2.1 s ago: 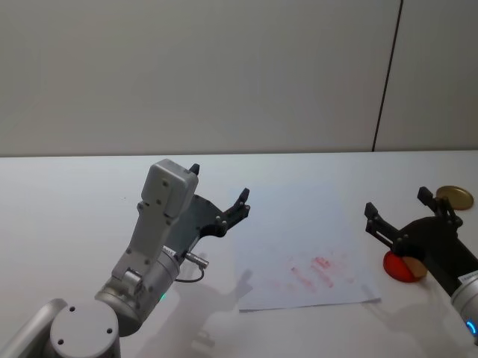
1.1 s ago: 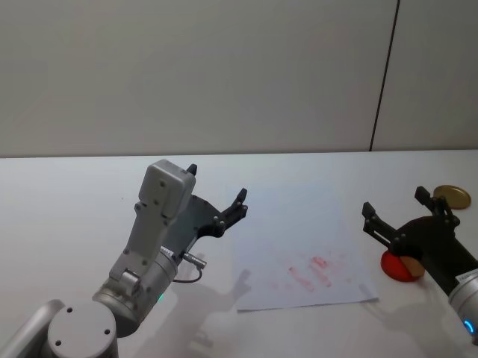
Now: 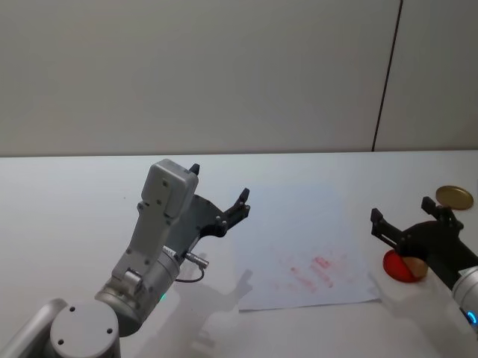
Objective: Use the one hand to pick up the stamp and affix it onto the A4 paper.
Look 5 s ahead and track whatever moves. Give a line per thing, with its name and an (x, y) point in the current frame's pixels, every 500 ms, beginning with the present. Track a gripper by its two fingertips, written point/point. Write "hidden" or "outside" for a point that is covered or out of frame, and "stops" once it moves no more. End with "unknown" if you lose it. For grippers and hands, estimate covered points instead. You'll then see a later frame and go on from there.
wooden stamp: (414, 260) (414, 260) (414, 260) (414, 260) (414, 260) (412, 257) (410, 255) (407, 257) (406, 251) (399, 220) (372, 208)
round red ink pad: (404, 266) (404, 266) (404, 266) (404, 266) (404, 266) (403, 263) (401, 261) (400, 262) (398, 259) stops
robot's right gripper: (372, 215)/(419, 203) (385, 222)/(433, 214) (397, 237)/(445, 229) (399, 247)/(430, 241) (404, 249)/(415, 247) (405, 248)/(415, 246) (402, 246)/(412, 244) (397, 251)/(407, 249) (396, 248)/(405, 246) (392, 203)/(403, 201) (359, 198)/(368, 195)

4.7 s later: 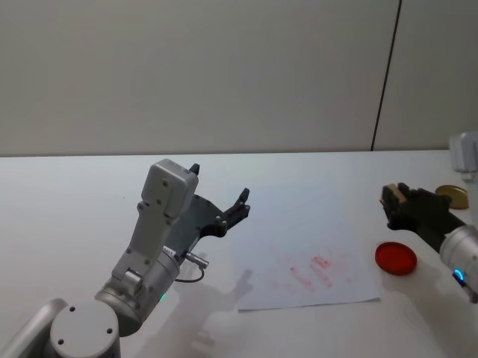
wooden stamp: (394, 201) (357, 213) (329, 222) (315, 227) (316, 222) (318, 218) (325, 204) (342, 178) (360, 176) (380, 212) (395, 243)
robot's right gripper: (384, 193)/(395, 191) (342, 206)/(351, 202) (316, 216)/(324, 212) (306, 223)/(314, 220) (305, 228)/(314, 224) (308, 224)/(316, 221) (307, 187)/(316, 183) (320, 148)/(330, 144) (357, 170)/(367, 167) (384, 213)/(394, 211) (384, 234)/(395, 232)

